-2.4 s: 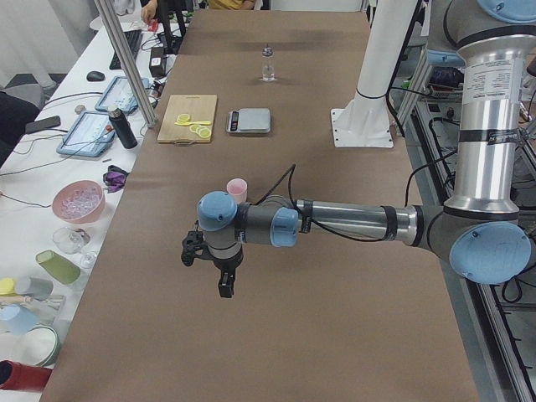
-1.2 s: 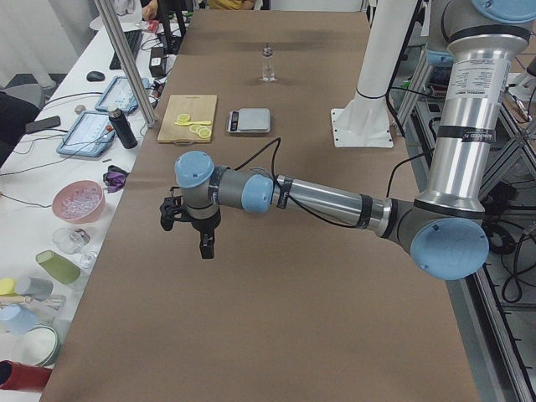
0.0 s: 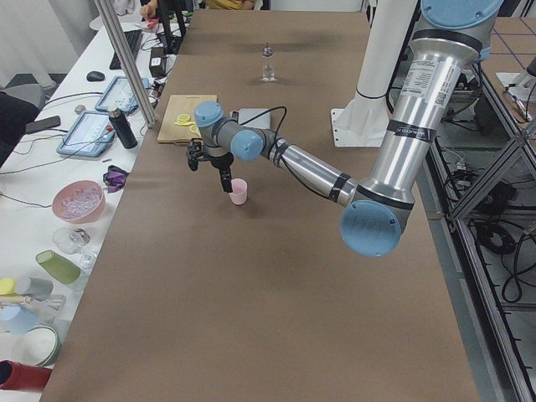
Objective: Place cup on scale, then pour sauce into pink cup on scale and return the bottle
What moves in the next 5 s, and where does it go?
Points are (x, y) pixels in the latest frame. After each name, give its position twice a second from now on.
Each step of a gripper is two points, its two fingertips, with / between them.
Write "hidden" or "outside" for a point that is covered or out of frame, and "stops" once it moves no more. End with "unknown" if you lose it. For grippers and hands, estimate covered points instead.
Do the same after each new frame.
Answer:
pink plastic cup: (237, 192) (237, 192) (237, 192) (237, 192) (237, 192) (237, 192) (237, 192) (238, 191) (239, 189) (238, 182) (237, 160)
robot's left gripper: (230, 193)/(228, 173) (231, 195)/(230, 176) (232, 197)/(231, 179) (233, 199)/(232, 181) (235, 201)/(235, 186) (238, 202)/(237, 188) (240, 201)/(239, 189) (240, 199)/(239, 193) (239, 197)/(239, 196) (239, 189)/(239, 189) (238, 165)/(238, 165)
robot's right gripper: outside (269, 3)/outside (270, 5)/outside (270, 7)/(268, 2) (269, 15)/(266, 10) (271, 23)/(266, 19) (273, 31)/(265, 27) (268, 37)/(258, 33) (267, 46)/(255, 42) (271, 56)/(259, 53) (274, 59)/(262, 57)

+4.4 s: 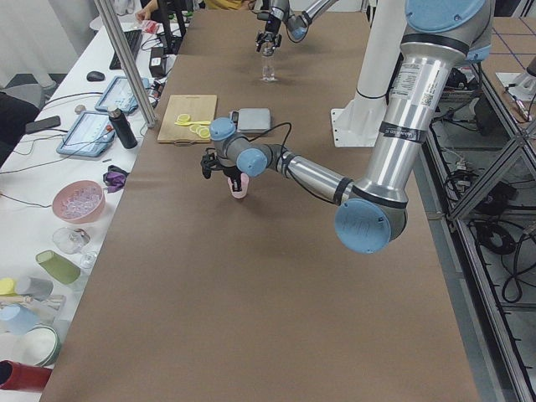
pink plastic cup: (239, 185) (237, 163) (236, 141) (238, 124) (243, 112) (248, 100) (249, 101) (249, 103) stops
robot's left gripper: (240, 190)/(240, 190) (238, 169)/(238, 169) (238, 144)/(238, 144) (239, 123)/(238, 123) (249, 107)/(249, 106) (252, 102)/(251, 102) (252, 106)/(251, 105) (253, 107)/(253, 107) (254, 106)/(254, 106) (255, 107)/(254, 107) (256, 110)/(251, 102)
robot's right gripper: (271, 55)/(259, 52) (273, 59)/(261, 56) (275, 61)/(263, 59) (275, 65)/(263, 63) (273, 67)/(261, 64) (271, 67)/(261, 65) (270, 67)/(261, 65) (268, 66)/(259, 64) (258, 66)/(249, 63) (252, 67)/(243, 63) (251, 72)/(242, 68)

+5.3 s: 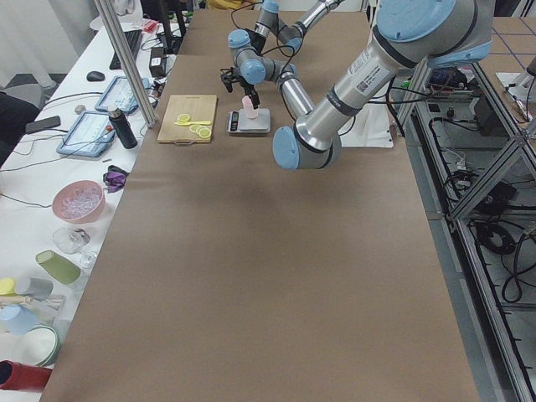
robot's left gripper: (256, 109)/(249, 97) (253, 109)/(247, 95) (241, 121)/(237, 106) (225, 143)/(225, 126) (209, 164)/(211, 146) (197, 191)/(201, 171) (196, 207)/(200, 185) (196, 210)/(201, 186) (201, 224)/(208, 200) (212, 249)/(218, 222) (216, 255)/(221, 227)
robot's right gripper: (249, 75)/(240, 71) (248, 81)/(238, 76) (255, 80)/(245, 73) (259, 84)/(250, 76) (261, 85)/(252, 77) (261, 85)/(252, 77) (259, 86)/(250, 77) (256, 89)/(247, 80) (258, 84)/(248, 75) (262, 84)/(253, 75) (265, 84)/(255, 75)

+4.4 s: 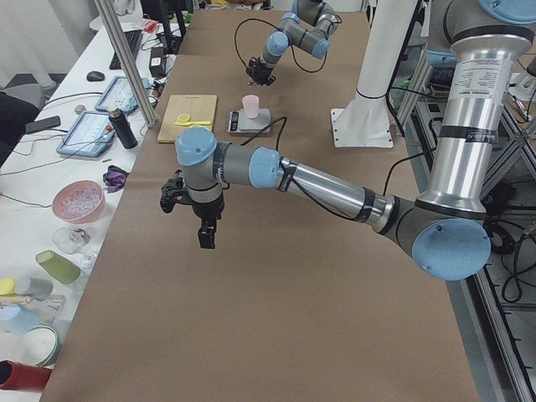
robot's left gripper: (211, 247)/(217, 220) (216, 255)/(221, 227) (217, 258)/(221, 229) (217, 267)/(222, 238) (216, 271)/(222, 241) (216, 272)/(223, 242) stops
robot's right gripper: (262, 84)/(252, 75) (264, 84)/(255, 75) (264, 84)/(255, 75) (265, 81)/(255, 72) (266, 78)/(257, 69) (265, 80)/(255, 71) (265, 79)/(255, 71) (266, 79)/(256, 71) stops

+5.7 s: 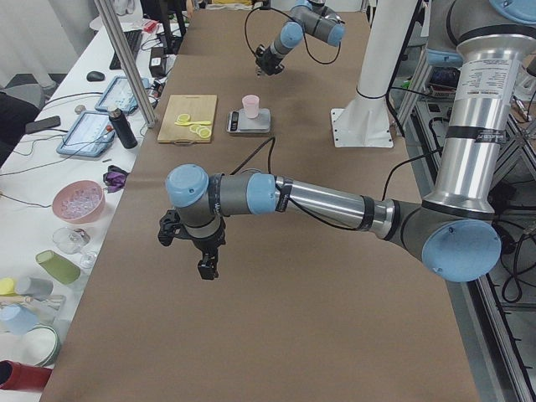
clear glass sauce bottle: (263, 66) (257, 58) (253, 51) (251, 46) (248, 41) (248, 37) (252, 39) (257, 40) (260, 41) stops
robot's right gripper: (268, 72)/(258, 62) (261, 64)/(251, 55) (255, 60)/(246, 51) (253, 55)/(244, 48) (248, 48)/(239, 42) (251, 42)/(242, 37) (255, 42)/(246, 38) (260, 42)/(251, 39) (263, 44)/(254, 41) stops

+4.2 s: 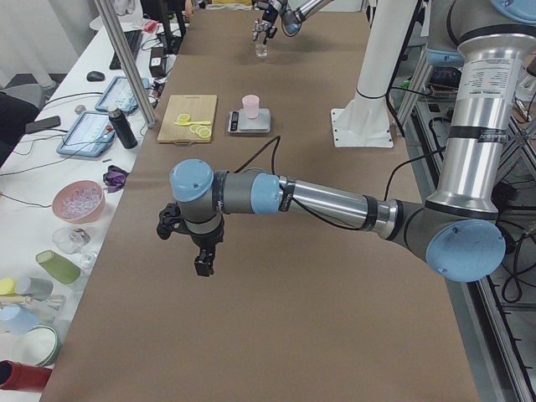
robot's right gripper: (264, 44)/(255, 41) (264, 45)/(256, 42) (264, 46)/(255, 43) (264, 47)/(256, 44) (265, 48)/(256, 45) (267, 47)/(255, 43) (269, 46)/(258, 44) (271, 42)/(260, 41) (273, 32)/(265, 32) (265, 19)/(262, 20) (251, 15)/(251, 14)

